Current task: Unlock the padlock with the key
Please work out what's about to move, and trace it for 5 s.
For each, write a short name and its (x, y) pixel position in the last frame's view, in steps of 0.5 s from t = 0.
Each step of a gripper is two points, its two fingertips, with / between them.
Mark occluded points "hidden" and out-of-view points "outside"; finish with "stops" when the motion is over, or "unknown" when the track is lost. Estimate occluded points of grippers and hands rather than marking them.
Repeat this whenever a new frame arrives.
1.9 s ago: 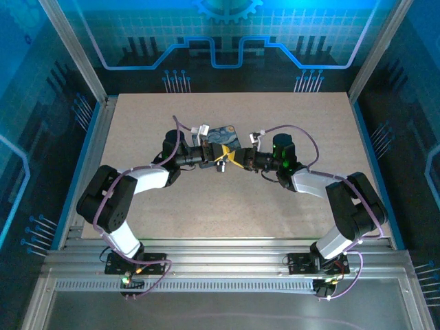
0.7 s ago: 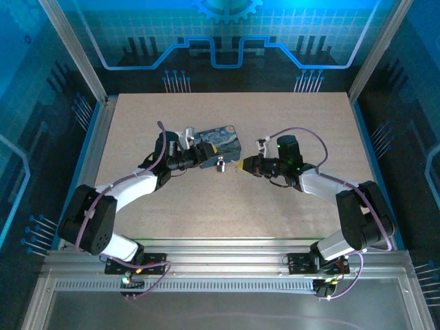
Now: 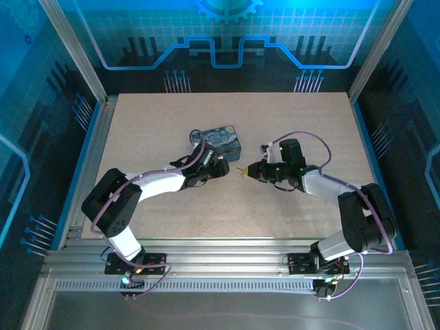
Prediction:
blue patterned tin box: (217, 146) (217, 146) (217, 146) (217, 146) (217, 147) (217, 148) (217, 149) (217, 154) (217, 159) (215, 159) (213, 159)
small silver keys on a ring: (241, 171) (244, 169) (245, 169) (245, 170) (245, 171) (245, 174) (245, 177) (244, 179) (241, 180) (237, 180) (234, 179)
robot's left gripper: (212, 169)/(225, 167) (216, 165)/(228, 163) (215, 167)/(225, 166) (214, 167)/(225, 166) (215, 164)/(226, 164) (215, 166)/(222, 166) (219, 169)/(225, 168) (224, 168)/(229, 165) (226, 174)/(230, 169) stops
robot's right gripper: (245, 173)/(245, 173) (246, 172)/(246, 172) (248, 170)/(248, 170) (249, 172)/(249, 172) (249, 172)/(249, 172) (249, 172)/(249, 172) (249, 176)/(249, 176) (247, 184)/(247, 184) (244, 179)/(244, 179) (239, 180)/(239, 180) (237, 177)/(237, 177)

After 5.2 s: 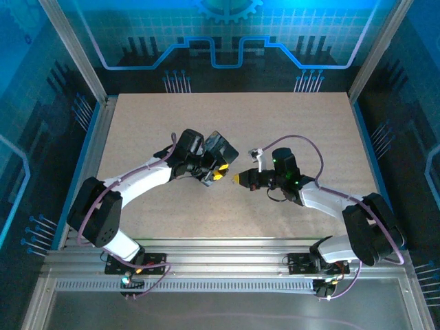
blue patterned tin box: (213, 159) (209, 159) (206, 159) (205, 159) (203, 158) (203, 160) (204, 163) stops
small black padlock: (220, 171) (217, 171) (214, 171) (214, 170) (212, 170) stops
small silver keys on a ring: (233, 179) (230, 179) (226, 178) (223, 176) (220, 175) (219, 175) (220, 177) (219, 177) hidden hidden hidden
robot's left gripper: (223, 172)/(226, 167) (221, 173)/(224, 167) (217, 173)/(220, 168) (217, 172)/(220, 167) (215, 171)/(218, 166) stops
robot's right gripper: (235, 177)/(235, 177) (232, 177)/(232, 177) (228, 178)/(228, 178) (225, 176)/(225, 176) (221, 175)/(222, 175) (233, 172)/(237, 170) (230, 177)/(233, 172) (225, 176)/(227, 172) (220, 179)/(222, 176) (222, 177)/(224, 172) (220, 177)/(223, 172)

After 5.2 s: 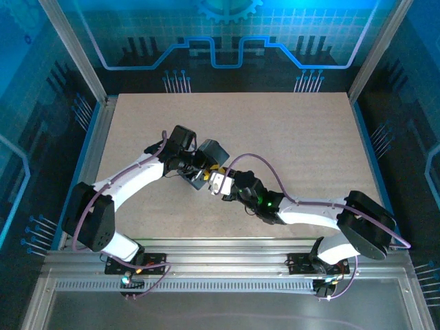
robot's right gripper: (218, 176)/(220, 170) (218, 177)/(220, 170) (224, 177)/(227, 171) (222, 178)/(224, 172) (217, 178)/(218, 173) (216, 177)/(217, 175) (216, 176)/(216, 176) (220, 175)/(225, 170) (212, 178)/(217, 174) (210, 175)/(212, 174) (210, 172)/(211, 172)

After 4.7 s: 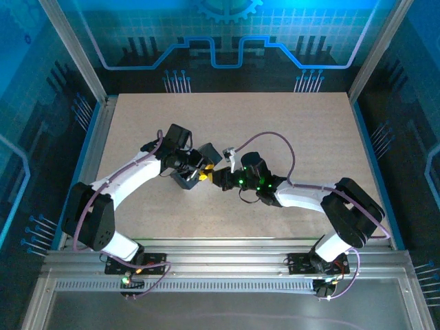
blue patterned tin box: (196, 166) (198, 166) (200, 166) (203, 166) (210, 168) (210, 167) (211, 165) stops
small black padlock: (205, 171) (205, 167) (205, 164) (207, 161) (214, 160) hidden hidden hidden (217, 162) stops
small silver keys on a ring: (211, 176) (212, 173) (212, 171) (212, 169) hidden hidden hidden hidden (218, 172) stops
robot's left gripper: (208, 174)/(212, 168) (200, 168)/(206, 159) (178, 154)/(184, 145) (185, 156)/(192, 152) (193, 163)/(200, 160) (195, 161)/(202, 159) (197, 159)/(203, 156) stops
robot's right gripper: (210, 174)/(212, 174) (213, 170)/(214, 170) (214, 169)/(215, 169) (215, 165)/(216, 165) (221, 163)/(222, 163) (223, 162)/(224, 162) (225, 171)/(227, 165) (226, 174)/(232, 165) (227, 165)/(237, 162) (220, 163)/(228, 164) (217, 164)/(220, 165)

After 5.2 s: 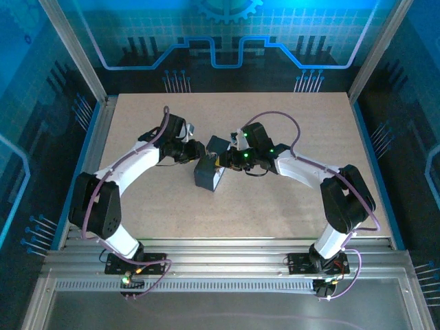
blue patterned tin box: (212, 164) (213, 164) (215, 164) (217, 165) (217, 166) (217, 166) (217, 166) (218, 166) (214, 165) (205, 163) (201, 162)
small black padlock: (217, 160) (219, 158) (223, 152) (239, 149) (258, 161) (259, 175) stops
small silver keys on a ring: (219, 170) (222, 167) (225, 161) (239, 158) (260, 169) (265, 183) stops
robot's left gripper: (198, 157)/(204, 155) (201, 158)/(207, 156) (206, 161)/(211, 159) (204, 164)/(212, 160) (201, 165)/(211, 160) (199, 165)/(209, 160) (185, 166)/(196, 158) (171, 176)/(183, 168) (171, 180)/(183, 172) (173, 176)/(185, 168) (173, 169)/(185, 162)
robot's right gripper: (219, 163)/(221, 164) (222, 159)/(223, 159) (225, 153)/(226, 154) (239, 149)/(240, 149) (261, 168)/(262, 169) (250, 161)/(262, 164) (216, 162)/(238, 163) (205, 157)/(229, 158) (210, 161)/(229, 162) (208, 158)/(220, 168) (206, 158)/(223, 165)

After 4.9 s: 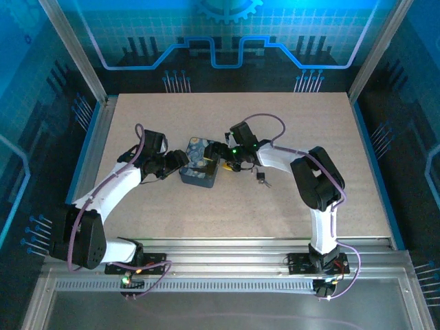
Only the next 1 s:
robot's left gripper: (174, 169)/(186, 162) (155, 157)/(178, 151) (143, 160)/(166, 159)
robot's right gripper: (205, 157)/(222, 166) (228, 148)/(249, 143) (281, 156)/(305, 153)

